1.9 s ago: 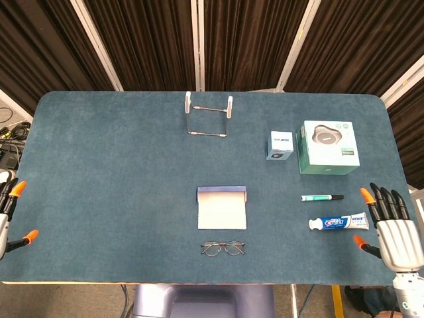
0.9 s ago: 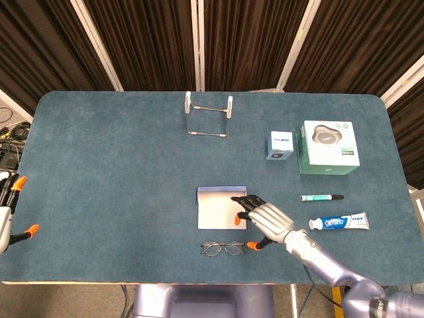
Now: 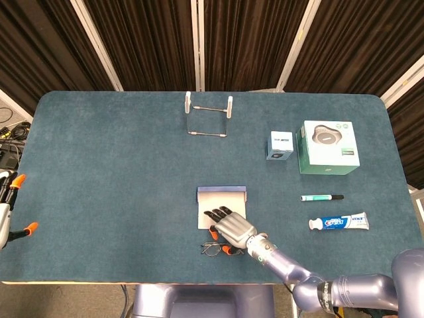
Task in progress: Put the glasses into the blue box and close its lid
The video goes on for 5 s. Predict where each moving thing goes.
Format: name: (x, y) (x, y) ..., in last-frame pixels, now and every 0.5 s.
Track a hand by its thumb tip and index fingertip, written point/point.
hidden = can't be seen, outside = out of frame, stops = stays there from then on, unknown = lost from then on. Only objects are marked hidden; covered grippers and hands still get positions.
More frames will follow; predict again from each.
thin-framed glasses: (223, 248) (223, 248) (222, 251) (223, 249) (221, 234) (220, 210) (220, 202) (219, 199) (219, 199) (220, 198) (221, 195)
right robot hand: (223, 248)/(215, 238) (226, 251)/(219, 242) (226, 254)/(221, 246) (225, 252)/(222, 246) (221, 235)/(220, 230) (219, 213)/(218, 208) (220, 205)/(218, 199) (222, 203)/(214, 188) (221, 205)/(205, 171) (220, 198)/(208, 164) (219, 199)/(207, 164)

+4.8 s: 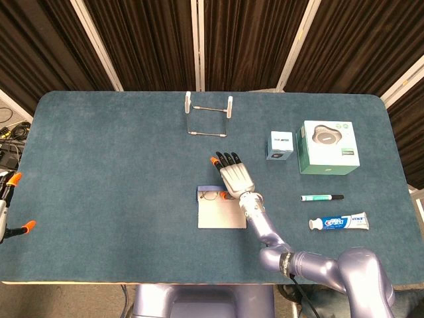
thin-framed glasses: (221, 195) (221, 195) (221, 195) (221, 195) (220, 195) (220, 193) (218, 191) (219, 202) (223, 223) (221, 228) hidden
blue glasses box with lid: (222, 207) (222, 207) (222, 207) (222, 207) (222, 206) (221, 204) (219, 199) (220, 204) (223, 224) (220, 228) (216, 224)
right robot hand: (221, 193)/(211, 158) (217, 208)/(201, 173) (226, 225)/(208, 198) (229, 231)/(210, 209) (228, 230)/(210, 209) (227, 227)/(214, 211) (225, 217)/(215, 205) (226, 216)/(219, 206) (234, 230)/(227, 221) (226, 230)/(217, 223) (220, 227)/(206, 213)

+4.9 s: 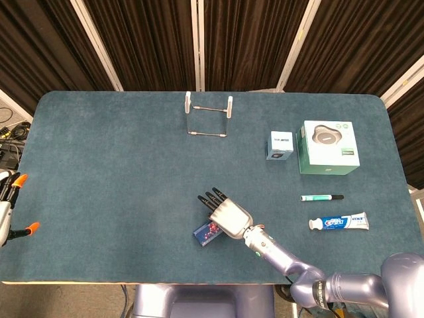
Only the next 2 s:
right robot hand: (220, 227)/(210, 217) (220, 227)/(191, 198) (226, 233)/(195, 202) (227, 240)/(195, 212) (225, 238)/(206, 219)

